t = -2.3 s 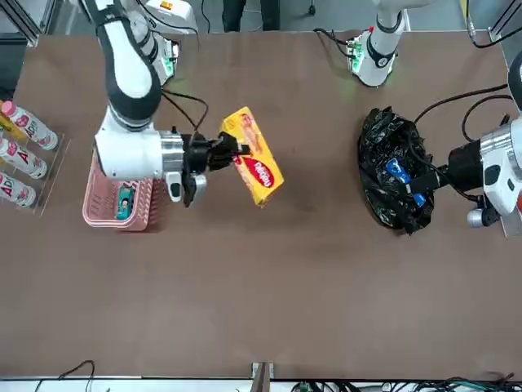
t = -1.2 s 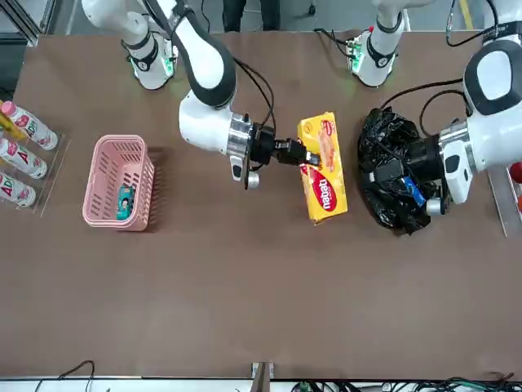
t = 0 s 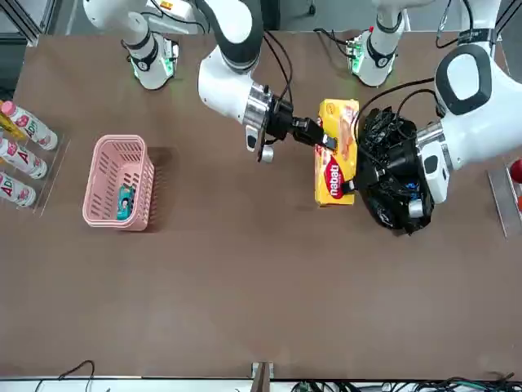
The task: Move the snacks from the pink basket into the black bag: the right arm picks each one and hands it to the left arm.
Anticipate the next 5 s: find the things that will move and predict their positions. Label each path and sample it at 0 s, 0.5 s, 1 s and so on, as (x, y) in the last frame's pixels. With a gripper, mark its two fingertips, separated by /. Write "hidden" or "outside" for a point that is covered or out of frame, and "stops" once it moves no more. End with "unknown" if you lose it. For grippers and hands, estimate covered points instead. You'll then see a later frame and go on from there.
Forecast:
yellow wafer pack: (338, 153) (339, 150) (340, 147) (348, 149) (360, 156) (386, 151) (422, 138) (428, 128) (422, 133) (406, 151) (396, 162)
left gripper: (336, 145)/(331, 147) (338, 141)/(333, 144) (340, 138)/(335, 140) (340, 137)/(332, 141) (338, 138)/(327, 145) (327, 152)/(311, 163) (310, 173)/(288, 190) (276, 178)/(253, 197) (217, 180)/(193, 190) (161, 192)/(138, 196) (133, 192)/(111, 194)
right gripper: (343, 188)/(355, 183) (343, 186)/(352, 182) (343, 184)/(350, 182) (350, 186)/(356, 183) (361, 191)/(367, 187) (390, 184)/(394, 180) (430, 171)/(433, 167) (442, 159)/(442, 152) (438, 156)/(442, 141) (425, 166)/(430, 149) (419, 172)/(424, 150)

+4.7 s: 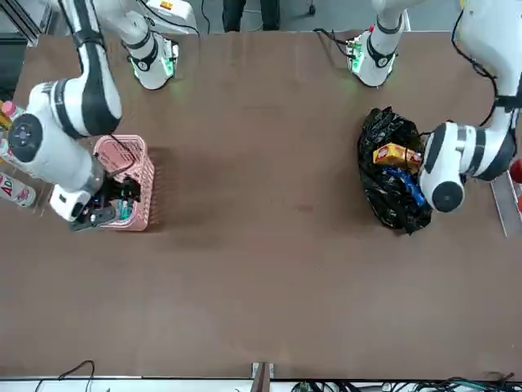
yellow wafer pack: (399, 158) (394, 165) (391, 168) stops
left gripper: (137, 198)/(114, 200) (131, 189)/(108, 191) (121, 178)/(99, 181) (116, 176)/(95, 179) (118, 179)/(98, 182) (122, 186)/(104, 189) (130, 191)/(111, 194) (134, 193)/(115, 196) (135, 194)/(116, 197) (132, 196)/(115, 199) (130, 198)/(114, 201)
right gripper: (418, 170)/(423, 153) (420, 174)/(425, 149) (430, 189)/(437, 148) (441, 194)/(451, 146) (450, 181)/(466, 140) (459, 158)/(483, 136) (452, 147)/(470, 134) (449, 142)/(464, 132) (449, 142)/(463, 132) (440, 142)/(453, 133) (432, 142)/(446, 133)

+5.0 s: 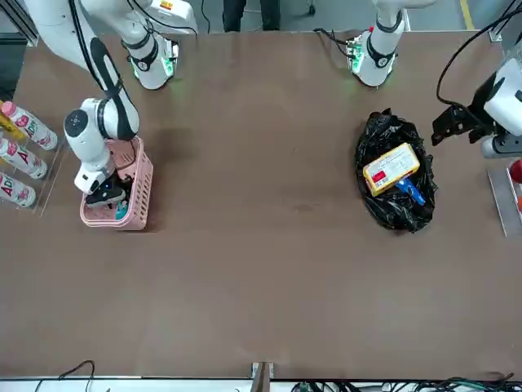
teal snack pack: (123, 202) (124, 203) (125, 203) (126, 203) (127, 202) (127, 202) (126, 201) (125, 200) (118, 192) (112, 188) (133, 184)
left gripper: (130, 198)/(114, 201) (133, 198)/(116, 202) (133, 200)/(118, 203) (133, 200)/(122, 203) (132, 201)/(123, 203) (132, 201)/(123, 203) (132, 200)/(122, 202) (131, 198)/(121, 200) (124, 190)/(113, 193) (119, 186)/(107, 189) (139, 182)/(129, 186)
right gripper: (432, 142)/(446, 133) (434, 143)/(448, 134) (434, 143)/(448, 134) (434, 143)/(448, 134) (435, 144)/(449, 135) (436, 144)/(449, 135) (429, 146)/(441, 138) (425, 149)/(436, 141) (418, 152)/(430, 145) (414, 154)/(426, 148) (401, 156)/(413, 151)

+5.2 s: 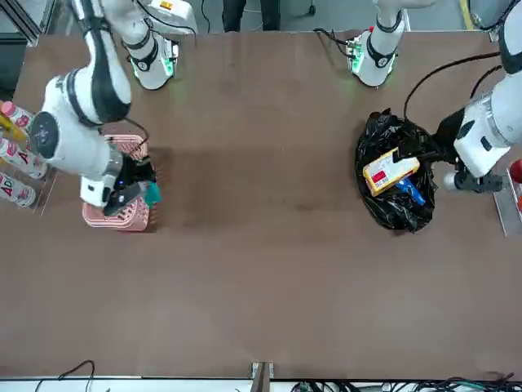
teal snack pack: (149, 183) (211, 167) (251, 166) (286, 167) (303, 158) (303, 158) (303, 157) (306, 153) (310, 150) (323, 155) (335, 160)
left gripper: (154, 180)/(144, 185) (214, 160)/(206, 166) (252, 159)/(244, 165) (285, 158)/(279, 166) (300, 150)/(294, 158) (300, 149)/(294, 157) (301, 147)/(296, 155) (306, 143)/(298, 155) (313, 137)/(297, 160) (307, 142)/(287, 168) (302, 146)/(278, 176)
right gripper: (393, 157)/(405, 153) (373, 179)/(383, 175) (337, 192)/(349, 187) (303, 196)/(316, 190) (305, 184)/(318, 180) (309, 165)/(319, 163) (301, 156)/(310, 156) (301, 151)/(309, 153) (308, 151)/(314, 152) (325, 156)/(330, 158) (341, 162)/(346, 164)

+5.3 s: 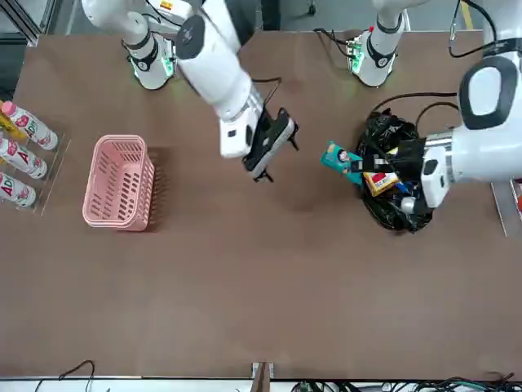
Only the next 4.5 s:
teal snack pack: (343, 163) (392, 153) (409, 137) (407, 138) (397, 143) (387, 145) stops
left gripper: (299, 149)/(272, 181) (254, 159)/(227, 188) (172, 165)/(146, 174) (121, 179)/(96, 180) (87, 173)/(60, 174) (71, 155)/(40, 156) (68, 153)/(34, 152) (62, 150)/(26, 150) (60, 146)/(24, 146) (60, 141)/(24, 143)
right gripper: (351, 166)/(356, 167) (400, 158)/(405, 159) (414, 144)/(418, 146) (411, 145)/(415, 146) (409, 147)/(413, 150) (429, 146)/(434, 151) (455, 151)/(463, 152) (459, 156)/(470, 151) (455, 146)/(469, 138) (444, 142)/(458, 132)

